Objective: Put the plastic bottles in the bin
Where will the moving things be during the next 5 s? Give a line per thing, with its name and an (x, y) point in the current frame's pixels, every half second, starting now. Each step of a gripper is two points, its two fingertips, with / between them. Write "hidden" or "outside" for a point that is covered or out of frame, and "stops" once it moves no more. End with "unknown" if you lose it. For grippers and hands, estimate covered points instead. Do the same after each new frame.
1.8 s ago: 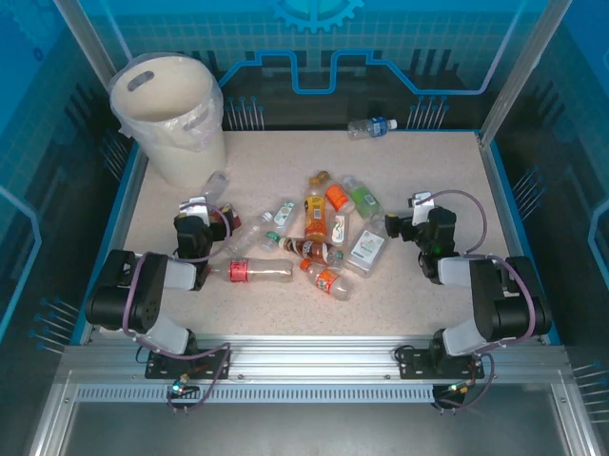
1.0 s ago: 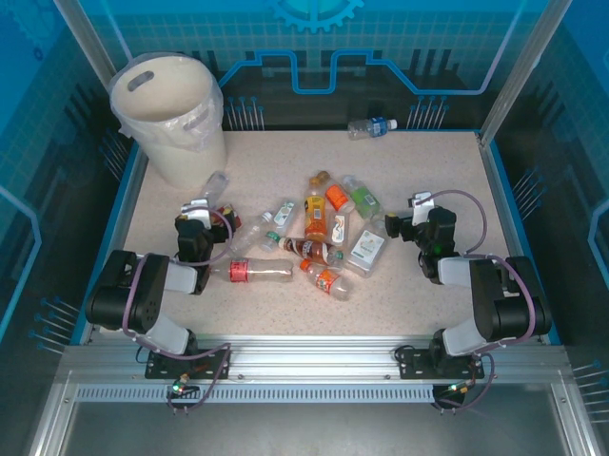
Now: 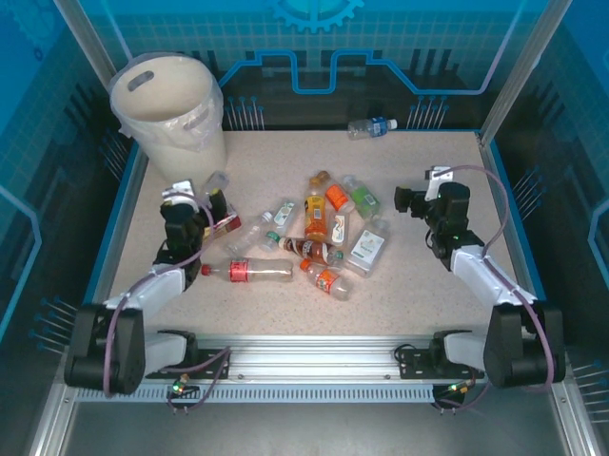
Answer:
clear square bottle with white label: (367, 247) (368, 247) (369, 248) (376, 248) (387, 247) (394, 247) (393, 244) (387, 237) (354, 218) (333, 215) (312, 213)
robot's left gripper: (179, 199)/(213, 191) (190, 219)/(217, 199) (196, 231)/(223, 212) (196, 232)/(223, 213) (196, 229)/(222, 209) (195, 229)/(222, 209) (198, 232)/(224, 212) (224, 226)/(249, 210) (282, 217)/(304, 211) (305, 216)/(325, 213) (304, 208)/(316, 206)
robot's right gripper: (403, 188)/(437, 189) (372, 234)/(403, 246) (359, 247)/(391, 260) (381, 251)/(413, 261) (388, 240)/(419, 253) (375, 254)/(407, 264) (377, 260)/(407, 268) (384, 251)/(411, 255) (348, 244)/(374, 236) (315, 243)/(336, 229) (304, 244)/(323, 230)

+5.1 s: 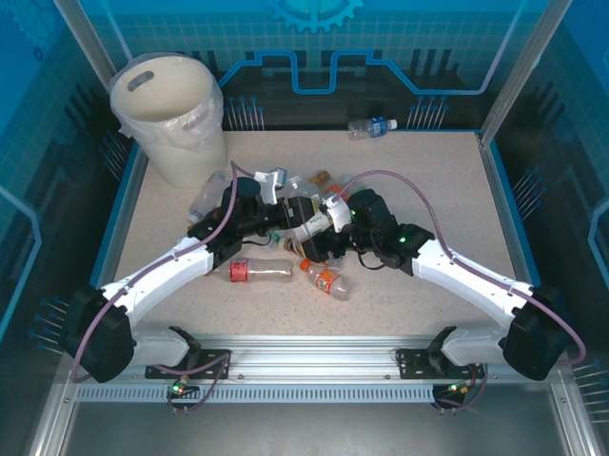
clear square bottle with white label: (308, 213) (273, 193) (238, 174) (182, 98) (163, 70) (178, 84) (185, 89) hidden hidden hidden hidden
robot's left gripper: (304, 208)/(316, 206) (288, 201)/(302, 199) (230, 170)/(246, 166) (171, 95)/(190, 89) (147, 71)/(163, 63) (172, 85)/(185, 78) (186, 92)/(200, 83) (183, 96)/(201, 84) (165, 99)/(189, 80) (195, 131)/(222, 116) (199, 174)/(226, 160)
robot's right gripper: (303, 244)/(322, 230) (312, 237)/(339, 218) (352, 219)/(387, 213) (360, 207)/(396, 204) (356, 209)/(391, 205) (351, 210)/(386, 205) (343, 215)/(376, 206) (345, 217)/(379, 210) (349, 243)/(381, 238) (338, 279)/(366, 262) (332, 300)/(356, 278)

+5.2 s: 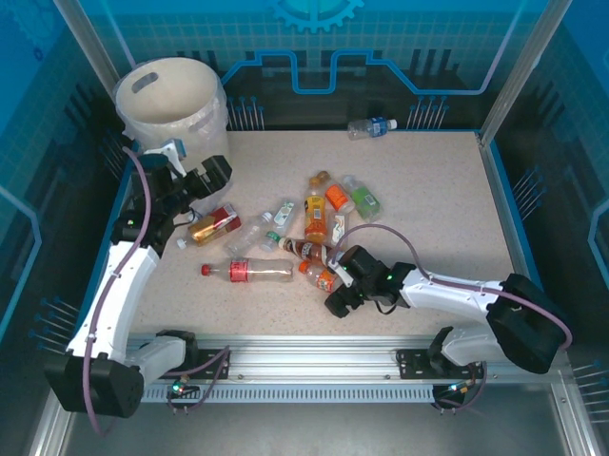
clear bottle with orange cap and label: (325, 279) (325, 278) (324, 268) (328, 233) (317, 209) (308, 201) (305, 197) (296, 196) (265, 180) (231, 154) hidden
brown coffee bottle: (307, 250) (307, 249) (307, 247) (304, 261) stops
robot's left gripper: (197, 177)/(224, 163) (196, 187)/(224, 172) (194, 190)/(222, 175) (227, 202)/(252, 187) (287, 205)/(308, 196) (301, 199)/(320, 192) (307, 191)/(317, 187) (298, 193)/(310, 190) (264, 175)/(281, 173) (178, 110)/(199, 106) (161, 64)/(182, 63)
robot's right gripper: (332, 301)/(354, 279) (336, 296)/(350, 282) (335, 286)/(347, 274) (335, 252)/(349, 245) (320, 230)/(332, 227) (310, 222)/(321, 220) (306, 219)/(319, 216) (311, 223)/(335, 215) (324, 219)/(353, 212) (331, 214)/(362, 206) (338, 210)/(370, 204)

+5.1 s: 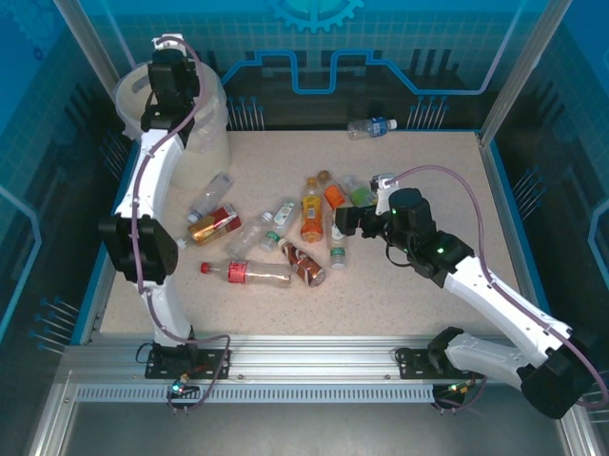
bottle with green label: (363, 199) (363, 199) (363, 199) (363, 199) (363, 199) (363, 199) (363, 199) (362, 198) (362, 196) (362, 191) (334, 189)
robot's left gripper: (159, 67)/(180, 66) (165, 88)/(184, 87) (166, 93)/(197, 89) (167, 82)/(201, 72) (191, 124)/(218, 110) (189, 156)/(216, 141) (188, 184)/(215, 167) (193, 204)/(219, 187) (207, 208)/(230, 192) (249, 202)/(271, 192) (285, 201)/(304, 193)
robot's right gripper: (340, 209)/(373, 203) (349, 206)/(383, 203) (353, 212)/(387, 209) (357, 213)/(391, 213) (369, 214)/(403, 217) (367, 209)/(398, 209) (362, 213)/(392, 206) (362, 214)/(386, 206) (367, 213)/(383, 208) (370, 209)/(386, 206) (335, 212)/(349, 209)

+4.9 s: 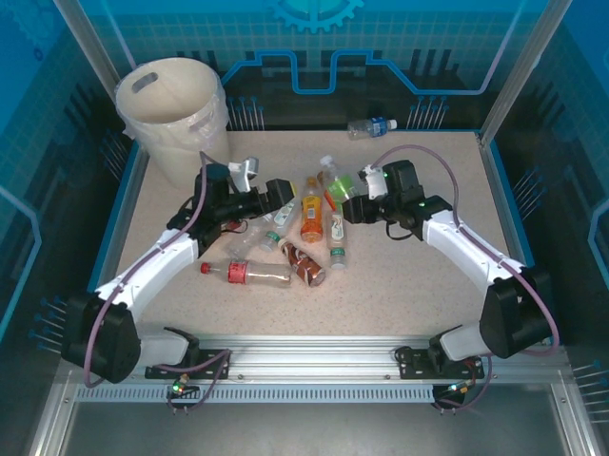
bottle with green label: (341, 187) (315, 196) (299, 202) (296, 201) (275, 187) (221, 132) (191, 77) hidden (178, 100) hidden hidden
robot's left gripper: (277, 199)/(296, 190) (289, 196)/(311, 187) (293, 196)/(310, 189) (293, 194)/(307, 188) (267, 180)/(283, 174) (203, 119)/(222, 113) (165, 60)/(187, 54) (143, 66)/(163, 61) (155, 93)/(182, 90) (152, 93)/(187, 87) (139, 92)/(176, 79)
robot's right gripper: (345, 209)/(359, 205) (317, 218)/(330, 214) (304, 223)/(317, 218) (297, 226)/(319, 215) (324, 215)/(354, 203) (345, 213)/(378, 206) (353, 212)/(387, 208) (362, 211)/(397, 212) (361, 211)/(396, 212) (361, 211)/(396, 213) (368, 212)/(403, 215)

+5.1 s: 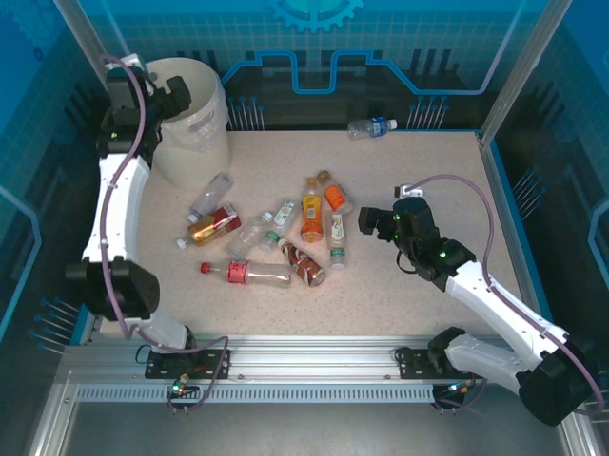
clear cola bottle with red cap and label: (247, 273) (247, 273) (247, 273) (248, 274) (249, 277) (252, 274) (249, 265) (230, 237) (203, 179) (178, 114) (158, 62)
robot's left gripper: (138, 100)/(175, 86) (152, 166)/(183, 146) (205, 248)/(226, 220) (222, 289)/(232, 255) (235, 290)/(241, 263) (239, 283)/(243, 263) (237, 272)/(243, 255) (218, 238)/(230, 225) (198, 174)/(215, 167) (161, 80)/(186, 76) (142, 44)/(167, 45)
robot's right gripper: (368, 211)/(403, 215) (365, 208)/(399, 209) (359, 210)/(393, 210) (354, 210)/(388, 210) (353, 207)/(386, 207) (342, 211)/(373, 205) (323, 226)/(350, 209) (312, 234)/(337, 211) (319, 217)/(350, 199) (326, 212)/(359, 197) (330, 213)/(363, 198)

